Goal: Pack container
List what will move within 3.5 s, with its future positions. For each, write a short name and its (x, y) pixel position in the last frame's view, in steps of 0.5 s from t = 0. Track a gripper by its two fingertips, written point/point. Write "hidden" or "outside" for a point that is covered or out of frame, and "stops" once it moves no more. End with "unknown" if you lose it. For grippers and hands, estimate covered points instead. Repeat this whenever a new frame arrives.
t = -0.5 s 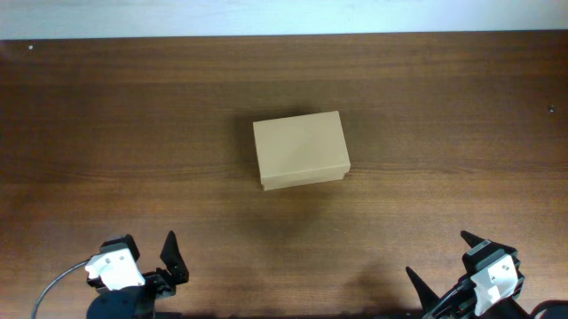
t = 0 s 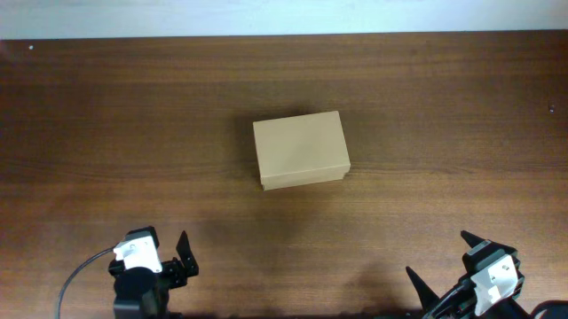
robot's right gripper: (408, 267)/(459, 233) (408, 267)/(459, 233) (409, 266)/(460, 233) (409, 237)/(464, 216) (407, 223)/(457, 218) (397, 228)/(443, 226) stops

